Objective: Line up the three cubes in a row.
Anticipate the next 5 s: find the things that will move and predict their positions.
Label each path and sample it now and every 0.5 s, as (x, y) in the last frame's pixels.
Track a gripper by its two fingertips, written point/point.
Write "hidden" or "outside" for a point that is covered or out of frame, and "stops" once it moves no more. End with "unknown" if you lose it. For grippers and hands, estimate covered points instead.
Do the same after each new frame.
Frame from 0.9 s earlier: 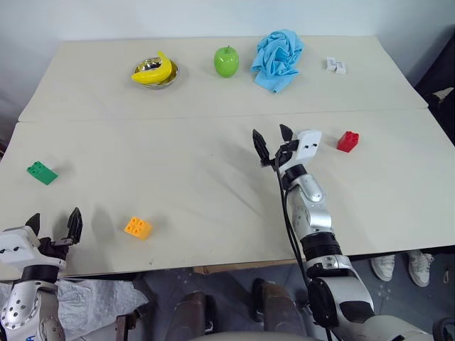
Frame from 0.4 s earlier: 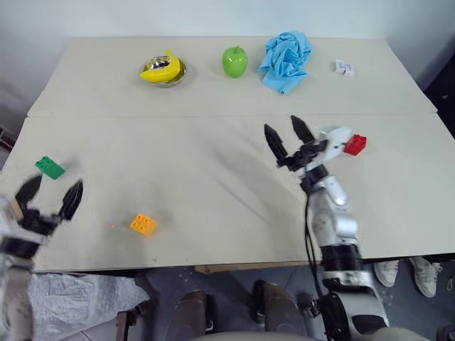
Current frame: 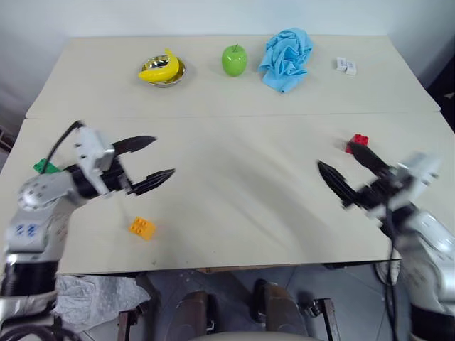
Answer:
red toy brick: (357, 144) (337, 139) (350, 141) (347, 139) (314, 134) (274, 175) (263, 181) (260, 180) (264, 180) (270, 183) (270, 183)
green toy brick: (48, 169) (34, 180) (41, 173) (36, 175) (33, 178) (34, 176) (33, 177) (30, 179) (38, 173) (47, 168) (46, 168)
orange toy brick: (142, 228) (132, 231) (137, 229) (134, 231) (132, 231) (133, 230) (132, 231) (130, 232) (134, 227) (141, 224) (140, 224)
left gripper: (156, 138)/(176, 169) (193, 141)/(203, 173) (196, 149)/(205, 182) (188, 139)/(202, 171) (185, 136)/(199, 168) (176, 149)/(189, 181) (165, 153)/(179, 186) (130, 155)/(151, 184) (12, 208)/(53, 213) (0, 238)/(11, 231) (11, 213)/(29, 205)
right gripper: (318, 161)/(349, 142) (379, 189)/(417, 180) (340, 137)/(369, 133) (337, 140)/(355, 134) (305, 139)/(321, 131) (272, 183)/(279, 167) (262, 189)/(268, 172) (268, 185)/(268, 158) (265, 201)/(257, 161) (241, 212)/(239, 169) (241, 212)/(238, 170)

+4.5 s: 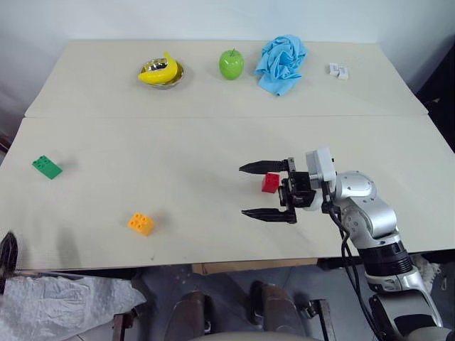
green toy brick: (47, 168) (46, 168) (46, 168) (45, 168) (129, 163) (213, 158) (230, 174) (231, 178) (226, 179) stops
left gripper: (0, 238)/(11, 231) (11, 213)/(29, 205) (23, 189)/(47, 180) (34, 169)/(57, 160) (121, 158)/(135, 162) (208, 147)/(213, 165) (227, 164)/(229, 179) (231, 167)/(232, 184) (189, 139)/(193, 170) (133, 164)/(148, 193) (107, 210)/(131, 233)
right gripper: (241, 212)/(239, 169) (241, 212)/(238, 170) (240, 212)/(237, 170) (239, 212)/(237, 170) (272, 214)/(273, 175) (304, 217)/(310, 180) (313, 224)/(322, 188) (314, 225)/(326, 190) (299, 218)/(306, 181) (277, 217)/(278, 179) (263, 229)/(257, 187)

